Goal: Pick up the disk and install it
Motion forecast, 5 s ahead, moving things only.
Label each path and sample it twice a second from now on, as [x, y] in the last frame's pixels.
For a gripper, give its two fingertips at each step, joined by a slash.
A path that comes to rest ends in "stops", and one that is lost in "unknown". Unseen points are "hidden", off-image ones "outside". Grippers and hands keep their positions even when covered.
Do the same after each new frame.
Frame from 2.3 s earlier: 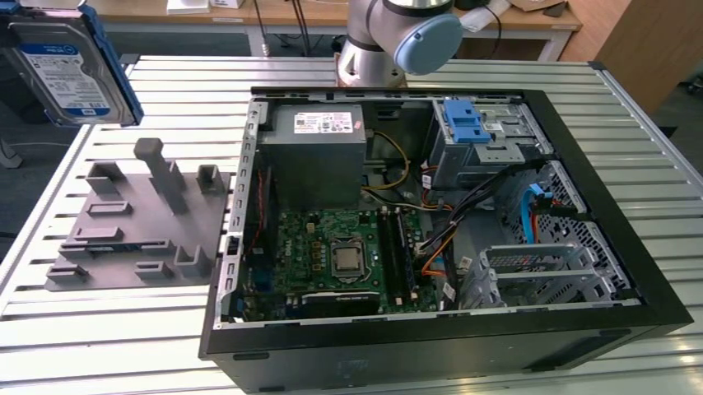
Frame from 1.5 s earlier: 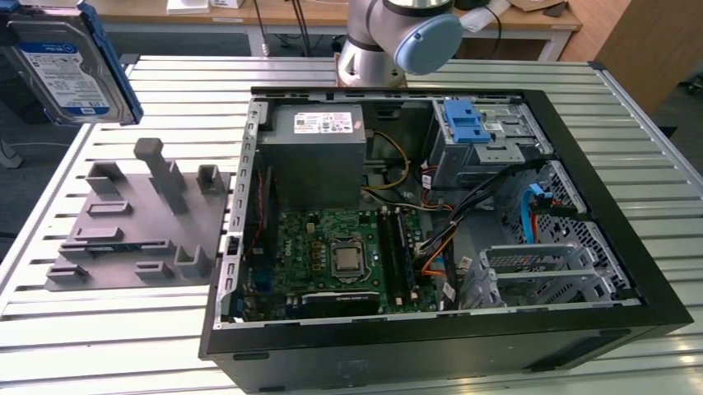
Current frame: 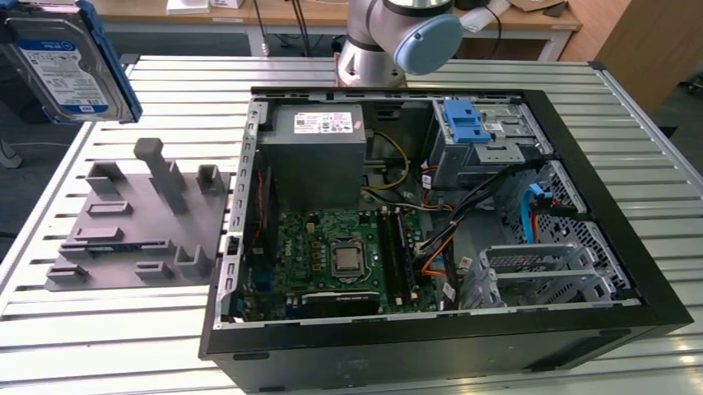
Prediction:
hard disk in blue caddy: [67, 65] [66, 64] [65, 63] [64, 61] [63, 57] [62, 56] [61, 55] [59, 51] [58, 48] [56, 45] [55, 43]
gripper: [23, 32]/[10, 44] [22, 31]/[10, 43] [22, 30]/[9, 42] [21, 28]/[8, 40] [17, 23]/[4, 35] [17, 23]/[4, 35] [15, 20]/[2, 33] [12, 14]/outside [8, 9]/outside stops

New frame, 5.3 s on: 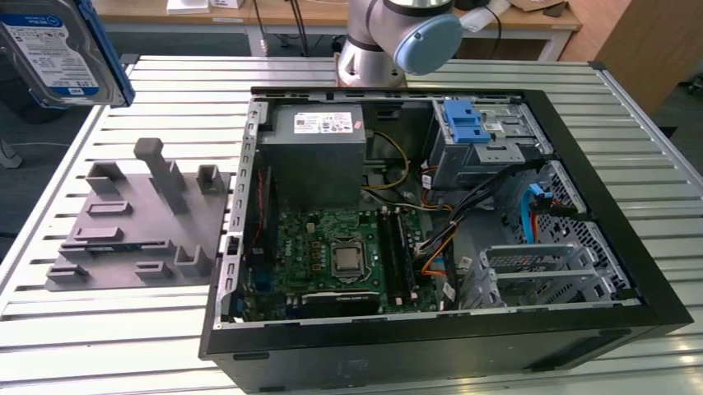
hard disk in blue caddy: [55, 43] [54, 40] [52, 35] [48, 29] [50, 28] [52, 28] [54, 28] [55, 26] [54, 24] stops
gripper: [8, 7]/outside [9, 7]/outside outside outside outside outside outside outside outside outside outside

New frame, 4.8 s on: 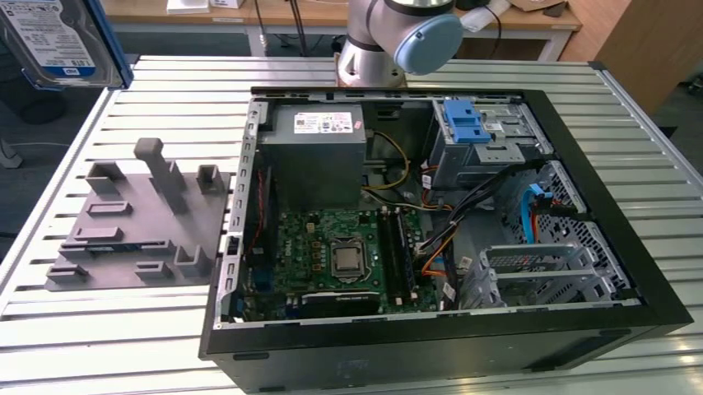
hard disk in blue caddy: [51, 20] [51, 20] [54, 20] [56, 20] [57, 20] [58, 22] [62, 23] [66, 23] [70, 23] [73, 23] [76, 23]

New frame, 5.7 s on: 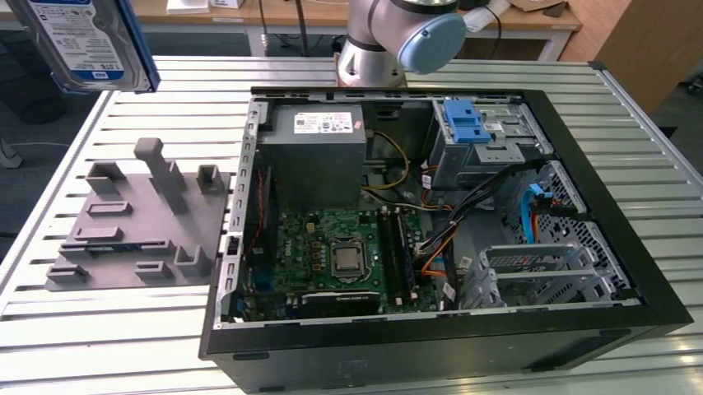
hard disk in blue caddy: [81, 23] [83, 23] [84, 23] [86, 23] [87, 23] [89, 23] [92, 23] [94, 23] stops

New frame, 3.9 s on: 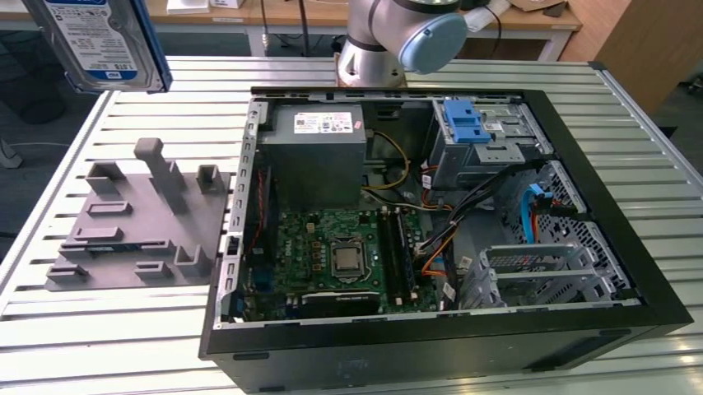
hard disk in blue caddy: [96, 23] [97, 23] [98, 23] [99, 23] [101, 23] [102, 23] [103, 23] [104, 23] [107, 23] stops

